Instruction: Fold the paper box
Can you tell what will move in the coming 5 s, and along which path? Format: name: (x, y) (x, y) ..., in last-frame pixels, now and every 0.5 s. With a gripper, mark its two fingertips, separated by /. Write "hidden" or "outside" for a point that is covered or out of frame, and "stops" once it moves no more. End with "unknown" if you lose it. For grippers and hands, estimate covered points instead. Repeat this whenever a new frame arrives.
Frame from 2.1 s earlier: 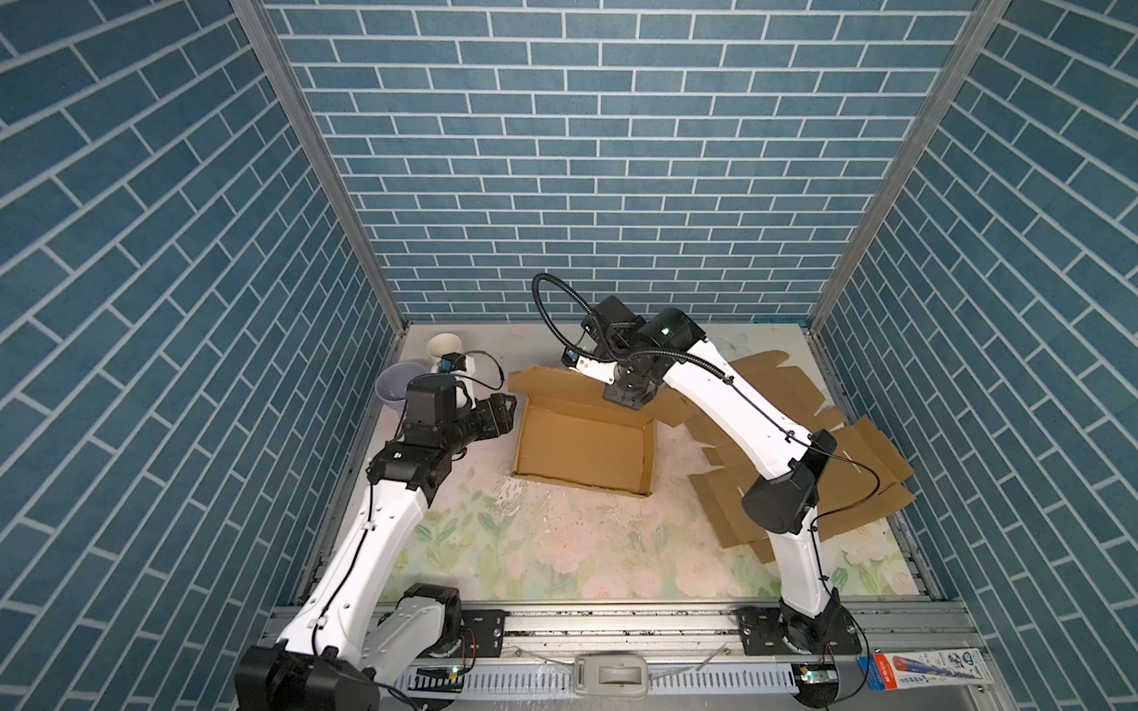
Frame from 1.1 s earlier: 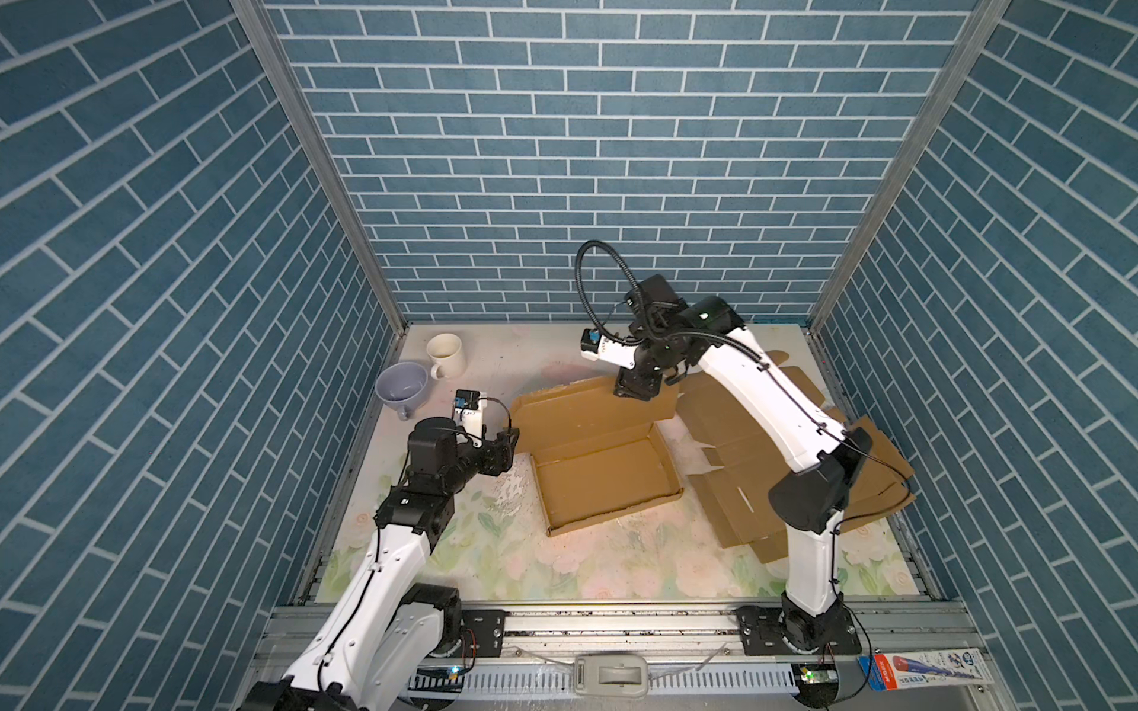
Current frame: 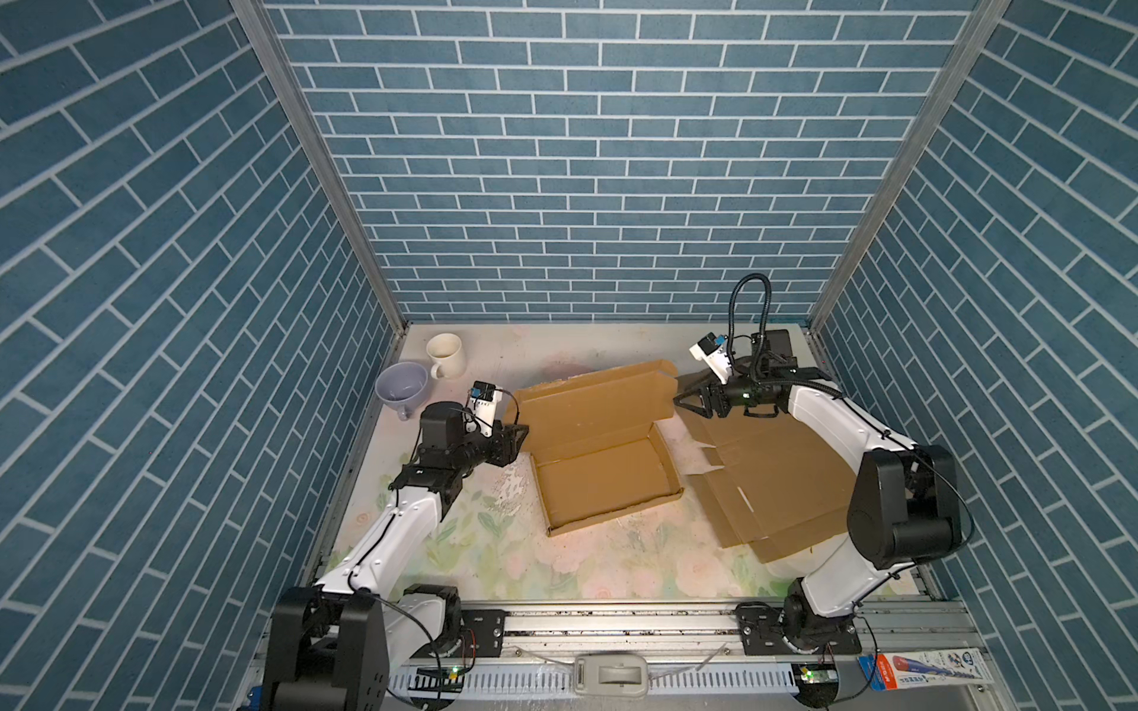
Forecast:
brown cardboard box: (599, 446) (599, 446) (589, 428) (594, 404) (600, 413) (602, 420) (606, 423) (608, 427) (614, 437) stops
robot's left gripper: (506, 423)/(527, 429) (516, 426)/(525, 428) (516, 408)/(516, 408) (528, 385)/(528, 385) (533, 392)/(534, 392) (537, 401)/(537, 401) (545, 407)/(545, 407) (547, 415)/(547, 415) (547, 423)/(547, 423) stops
robot's right gripper: (674, 401)/(683, 390) (661, 391)/(663, 388) (657, 382)/(657, 382) (656, 363)/(657, 363) (659, 379)/(659, 379) (660, 386)/(661, 386) (666, 391)/(666, 391) (668, 395)/(668, 395) (672, 396)/(688, 396) (681, 407)/(701, 393) (637, 416)/(646, 390)

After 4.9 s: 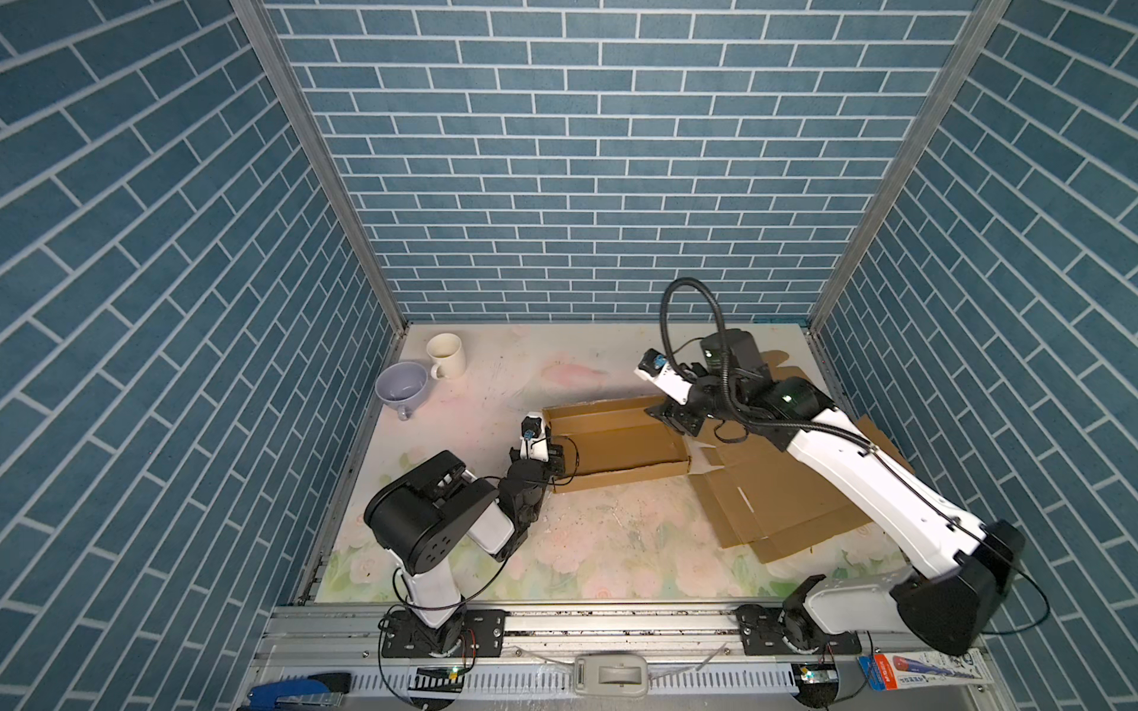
robot's left gripper: (549, 426)/(550, 426) (551, 427)/(551, 427) (551, 427)/(552, 427) (543, 440)/(551, 442) (532, 433)/(551, 438) (507, 427)/(537, 434) (560, 410)/(579, 417) (578, 438)/(592, 441) (553, 412)/(573, 414) (539, 419)/(563, 415) (547, 426)/(565, 421)
robot's right gripper: (647, 411)/(660, 385) (626, 413)/(629, 393) (621, 408)/(622, 402) (623, 418)/(623, 417) (623, 432)/(623, 432) (622, 447)/(622, 446) (616, 473)/(619, 453) (614, 473)/(621, 454) (659, 409)/(678, 403) (681, 421)/(702, 429) (666, 429)/(673, 432)

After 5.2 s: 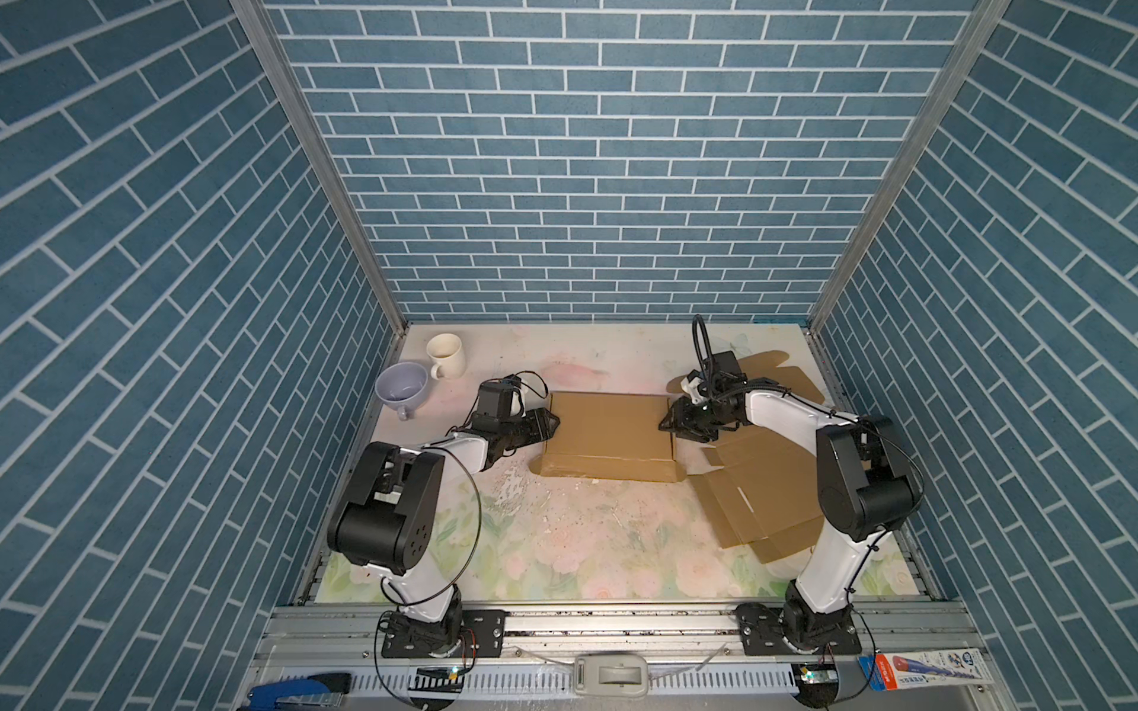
brown cardboard box: (610, 435) (607, 434) (603, 432) (601, 428) (598, 422) (600, 425) (597, 427) (596, 427) (592, 441) (588, 456) (589, 457)
robot's left gripper: (538, 426)/(558, 420) (539, 427)/(558, 418) (543, 418)/(548, 414) (537, 421)/(546, 414) (519, 406)/(543, 403) (580, 429)/(596, 465) (590, 430)/(592, 463) (588, 430)/(588, 451) (573, 431)/(576, 454) (577, 448)/(581, 470) (582, 448)/(585, 467)
robot's right gripper: (660, 427)/(676, 434) (658, 416)/(679, 432) (654, 429)/(675, 449) (640, 421)/(653, 438) (642, 417)/(648, 433) (644, 422)/(648, 440) (646, 423)/(650, 442) (645, 422)/(650, 448) (686, 412)/(691, 440) (679, 431)/(699, 430) (657, 436)/(676, 433)

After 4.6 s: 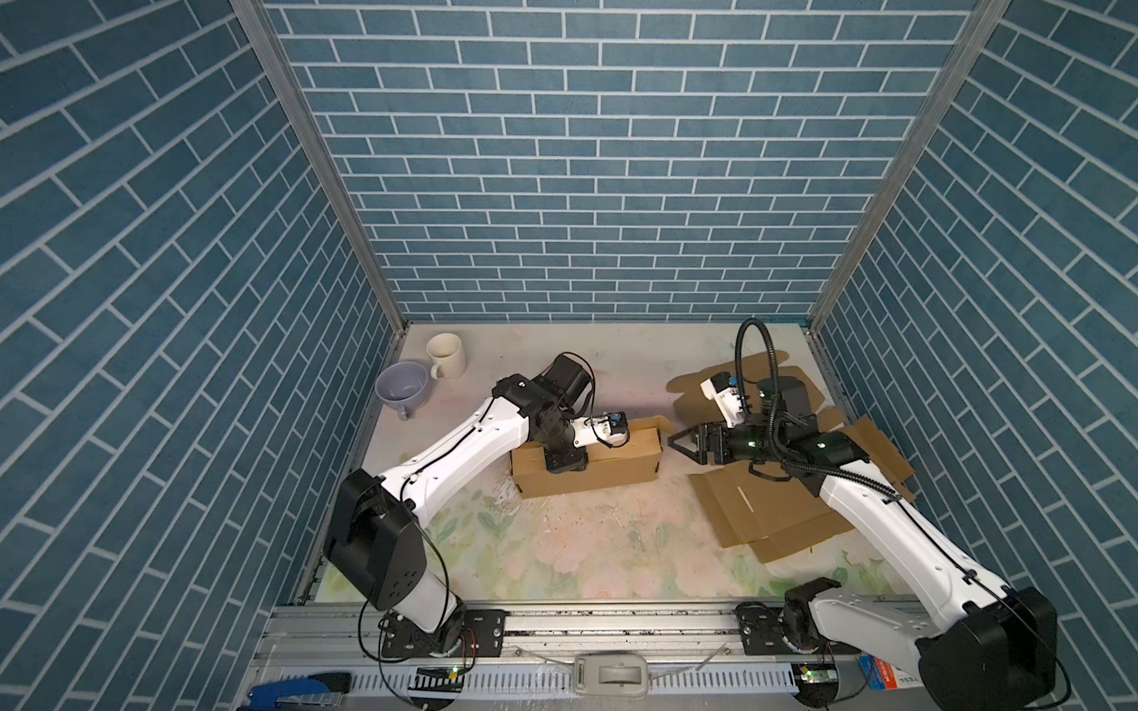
robot's right gripper: (671, 441)/(692, 438) (655, 437)/(673, 435) (654, 433)/(666, 432) (658, 431)/(678, 428) (654, 429)/(672, 428) (672, 417)/(687, 409) (667, 428)/(682, 417) (669, 427)/(671, 425) stops

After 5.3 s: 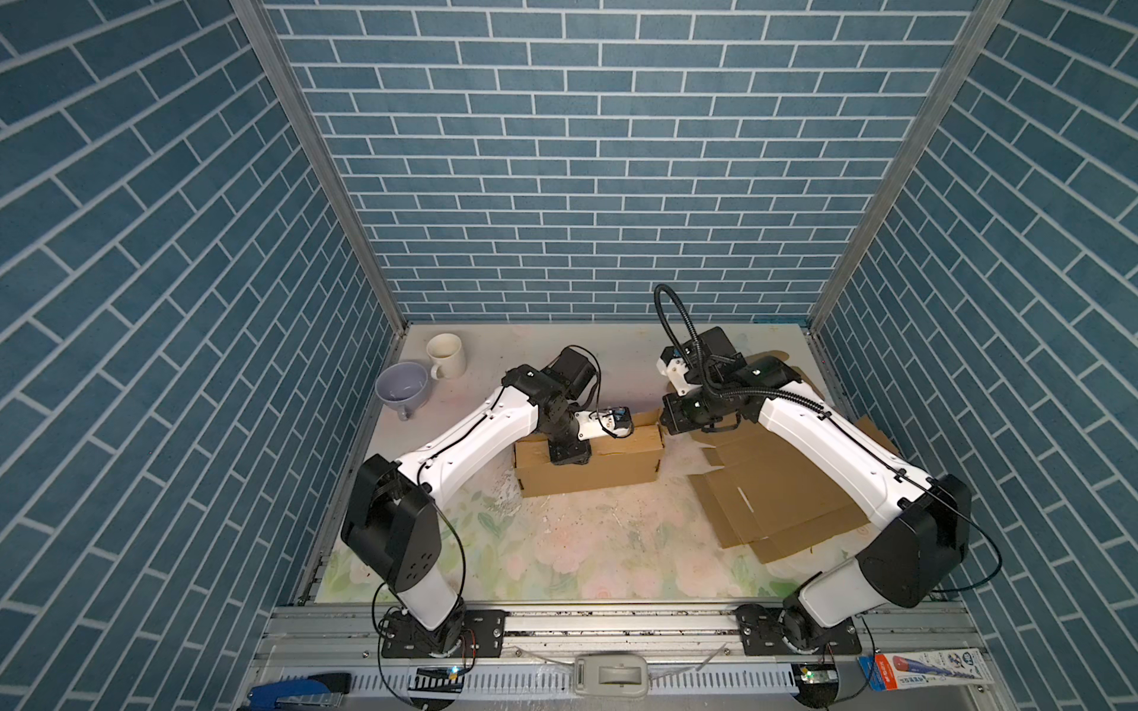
robot's left gripper: (582, 444)/(585, 463) (582, 443)/(585, 462) (581, 439)/(585, 460) (579, 435)/(584, 460) (573, 418)/(582, 452) (513, 420)/(533, 435) (504, 433)/(516, 439) (511, 431)/(514, 433) (516, 430)/(516, 431) (519, 424)/(519, 424) (518, 421)/(518, 421)

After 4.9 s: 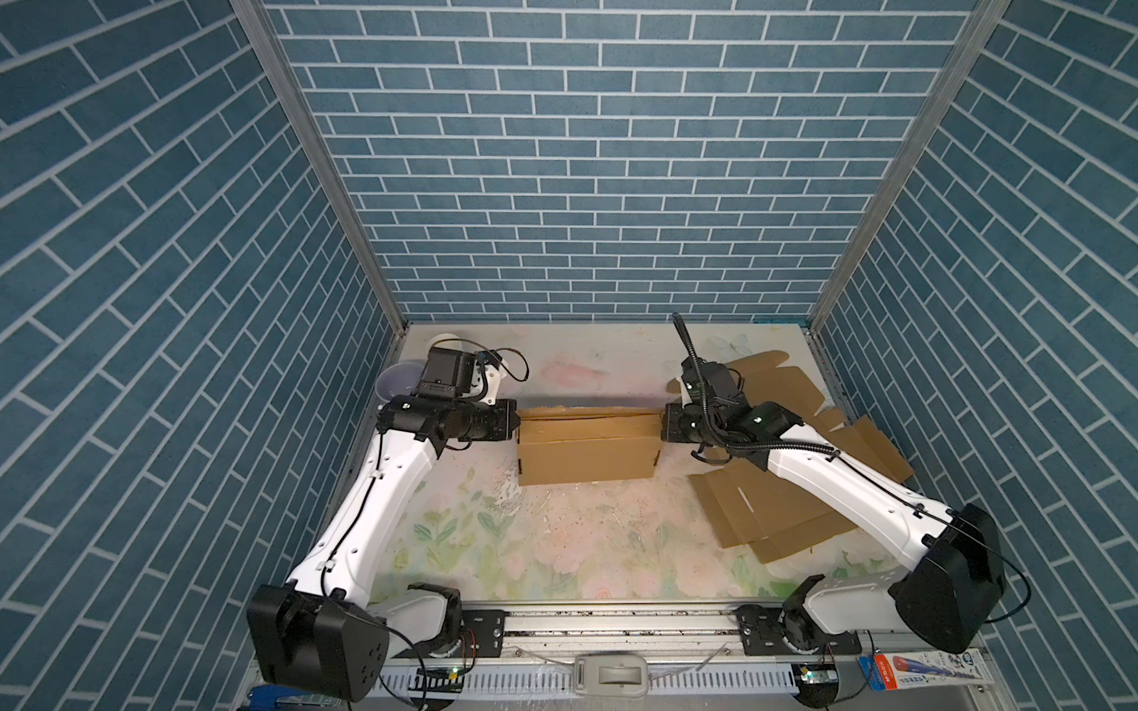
robot's left gripper: (519, 421)/(519, 421) (515, 429)/(515, 429) (516, 429)/(516, 429) (516, 431)/(516, 431) (516, 431)/(516, 431) (516, 430)/(516, 430) (516, 430)/(516, 430) (516, 433)/(517, 433) (506, 430)/(525, 428) (511, 445)/(529, 440) (515, 441)/(529, 437)
robot's right gripper: (664, 421)/(665, 421) (660, 420)/(661, 420) (659, 420)/(660, 420) (659, 424)/(675, 424) (638, 424)/(658, 391) (604, 439)/(610, 397) (594, 448)/(596, 412) (590, 437)/(591, 416) (590, 436)/(592, 418) (590, 447)/(595, 422) (642, 389)/(664, 372)

